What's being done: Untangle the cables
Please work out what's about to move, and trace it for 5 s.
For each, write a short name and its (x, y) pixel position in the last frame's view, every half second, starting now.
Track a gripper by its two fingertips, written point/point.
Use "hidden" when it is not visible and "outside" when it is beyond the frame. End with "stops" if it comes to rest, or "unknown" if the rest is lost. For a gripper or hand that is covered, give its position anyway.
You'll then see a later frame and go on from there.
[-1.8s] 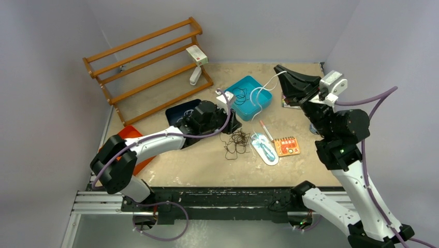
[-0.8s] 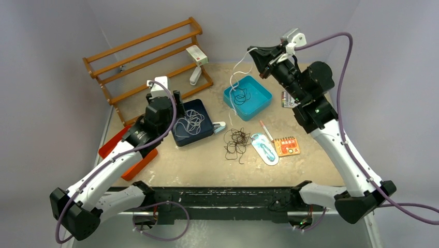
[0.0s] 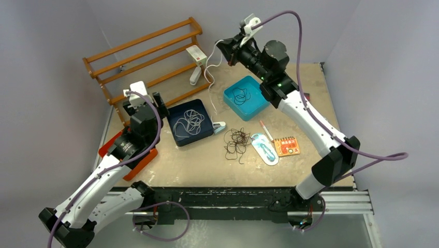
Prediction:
white cable: (212, 72) (197, 77) (193, 96) (191, 104) (189, 113) (189, 117) stops
robot's left gripper: (142, 104)/(159, 99) (141, 105)/(158, 99) (141, 105)/(157, 99) (141, 105)/(158, 100) (142, 105)/(158, 100) (142, 105)/(159, 100) (143, 105)/(159, 100) (144, 105)/(160, 100) (147, 105)/(164, 101) (171, 107)/(187, 107) (201, 115)/(215, 118)
robot's right gripper: (216, 42)/(216, 42) (200, 43)/(200, 43) (193, 61)/(193, 61) (182, 85)/(182, 85) (179, 95)/(179, 95) (188, 104)/(188, 104) (192, 107)/(192, 107) (194, 110)/(197, 107) (197, 103)/(201, 99) (218, 101)/(224, 98) (241, 108)/(247, 107)

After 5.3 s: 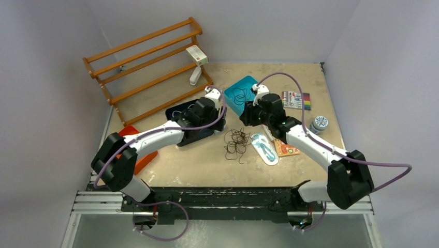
orange tray: (128, 153) (128, 153) (128, 153) (129, 152) (130, 152) (131, 151) (136, 147) (143, 143) (149, 138) (152, 134) (152, 134)
robot's left gripper: (212, 118)/(225, 122) (218, 121)/(230, 125) (224, 121)/(235, 126) (201, 119)/(214, 120) (139, 126)/(156, 113) (141, 136)/(155, 122) (151, 133)/(165, 121) (158, 130)/(172, 118) (166, 126)/(181, 117) (172, 126)/(187, 119) (181, 109)/(199, 106)
robot's right gripper: (240, 117)/(247, 115) (240, 128)/(246, 126) (241, 127)/(246, 126) (245, 123)/(251, 122) (243, 123)/(250, 121) (243, 122)/(249, 121) (242, 122)/(248, 121) (241, 122)/(248, 120) (240, 122)/(247, 120) (241, 121)/(247, 120) (245, 118)/(252, 117)

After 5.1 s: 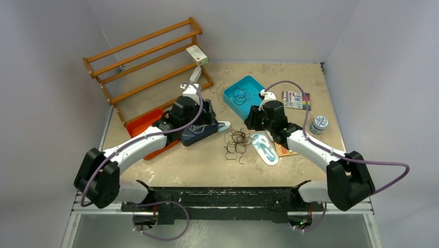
thin dark cable: (237, 143) (237, 143) (237, 143) (237, 142) (237, 139) (238, 135) stops
robot's left gripper: (197, 113)/(215, 115) (222, 119)/(236, 127) (229, 126)/(237, 132) (235, 127)/(236, 128) (237, 120)/(237, 120) (236, 117)/(236, 118) (236, 118)/(236, 119) (235, 115)/(237, 117) (235, 115)/(237, 116) (236, 115)/(236, 116) (240, 114)/(241, 115)
robot's right gripper: (245, 121)/(252, 121) (251, 121)/(258, 121) (252, 122)/(257, 122) (251, 122)/(257, 122) (249, 120)/(256, 119) (244, 117)/(252, 115) (239, 117)/(245, 114) (238, 116)/(238, 116) (237, 117)/(237, 117) (235, 117)/(240, 113) (227, 120)/(232, 116)

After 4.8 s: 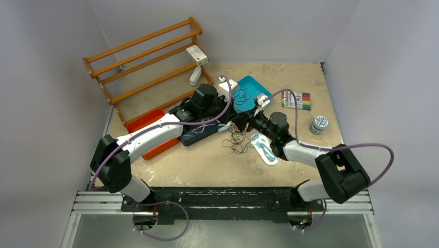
thin dark cable: (237, 135) (238, 131) (237, 122) (233, 113) (229, 109) (228, 108) (226, 107) (226, 106) (223, 97) (222, 85) (211, 73)
thin dark cable: (237, 141) (239, 144) (239, 143) (238, 139) (236, 139) (234, 140) (232, 140) (231, 140) (234, 140) (244, 135) (246, 136)
robot's left gripper: (238, 115)/(238, 116) (244, 108)/(245, 109) (240, 85)/(241, 85) (224, 71)/(225, 71) (213, 62)/(214, 63) (216, 60)/(217, 61) (219, 62)/(220, 62) (219, 62)/(220, 62) (213, 55)/(214, 55) (200, 40)/(201, 40) (180, 21)/(182, 21)
robot's right gripper: (231, 118)/(236, 114) (231, 121)/(237, 118) (242, 129)/(249, 129) (246, 134)/(253, 135) (247, 135)/(254, 137) (252, 124)/(262, 123) (233, 123)/(243, 115) (217, 117)/(225, 109) (224, 119)/(228, 117) (238, 129)/(242, 129) (242, 134)/(247, 135)

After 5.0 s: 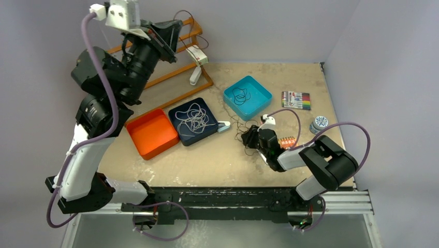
thin dark cable: (211, 72) (211, 69) (213, 68) (217, 67) (219, 68) (217, 70) (215, 71) (218, 74) (231, 77) (244, 79) (246, 78)
robot's left gripper: (179, 19)/(180, 20) outside outside outside outside outside outside outside (180, 7)/(181, 8) (195, 46)/(196, 46) (213, 71)/(214, 71)
robot's right gripper: (242, 135)/(247, 135) (243, 136)/(247, 136) (245, 137)/(246, 137) (247, 132)/(254, 133) (253, 124)/(264, 123) (232, 119)/(243, 110) (216, 117)/(224, 106) (213, 107)/(214, 106) (230, 89)/(230, 89) (243, 85)/(243, 85) (259, 61)/(259, 61)

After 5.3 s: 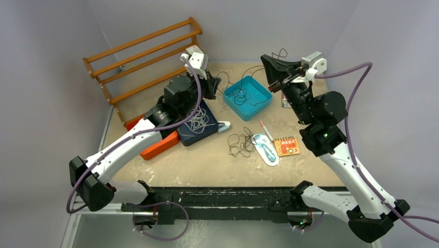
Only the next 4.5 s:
thin dark cable: (248, 77) (248, 79) (248, 82) (246, 89) (245, 90) (244, 92) stops
robot's left gripper: (219, 78)/(220, 78) (225, 76)/(226, 76) (241, 75)/(242, 75) (240, 85)/(243, 85) (227, 90)/(237, 91) (208, 85)/(220, 85) (203, 88)/(214, 89) stops
robot's right gripper: (263, 54)/(263, 54) (248, 61)/(248, 61) (256, 61)/(256, 61) (250, 66)/(250, 66) (248, 67)/(248, 67) (246, 78)/(246, 78) (243, 78)/(243, 78) (244, 85)/(250, 85) (253, 72)/(260, 72) (254, 81)/(261, 82)

